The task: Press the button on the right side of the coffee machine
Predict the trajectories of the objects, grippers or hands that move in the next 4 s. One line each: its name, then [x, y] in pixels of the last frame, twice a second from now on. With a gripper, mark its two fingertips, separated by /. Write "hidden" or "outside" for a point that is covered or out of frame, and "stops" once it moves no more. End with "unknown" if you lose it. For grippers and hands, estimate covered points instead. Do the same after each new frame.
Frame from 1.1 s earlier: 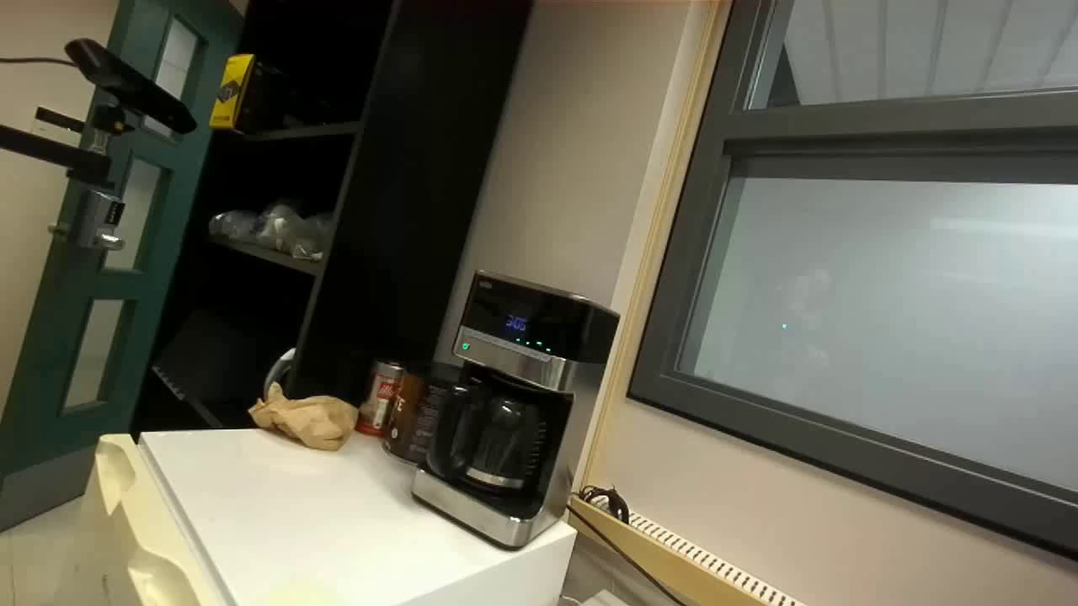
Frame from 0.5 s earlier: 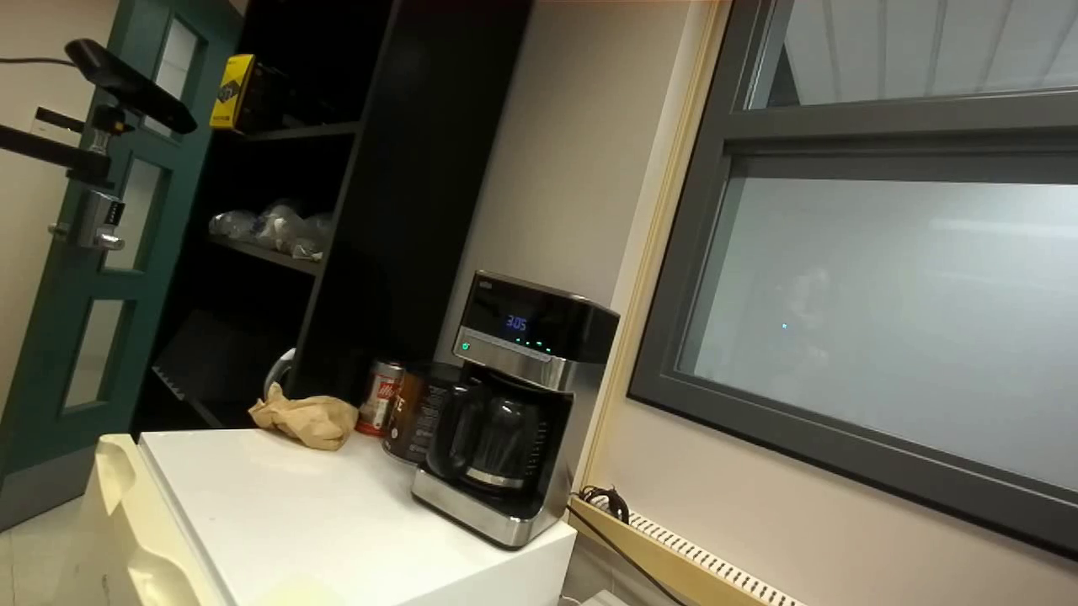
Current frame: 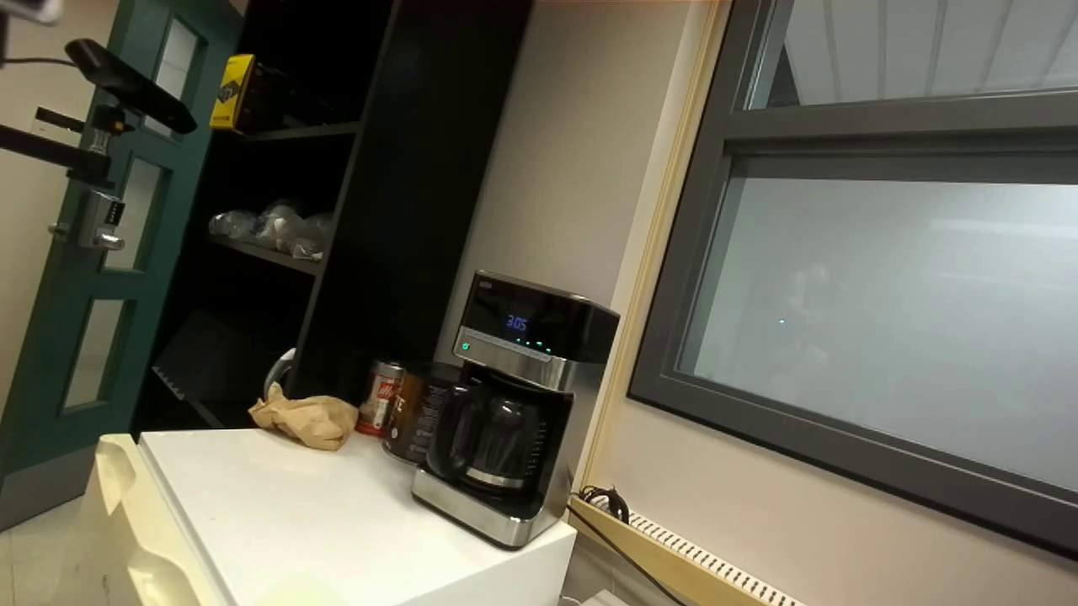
gripper: [31, 18]/outside [345, 117]/[250, 140] [465, 206]/[423, 213] [493, 265]/[491, 265] [518, 306]/[517, 306] [530, 333]/[530, 333] [525, 346]/[524, 346] [524, 360]/[523, 360] [522, 365]/[522, 365]

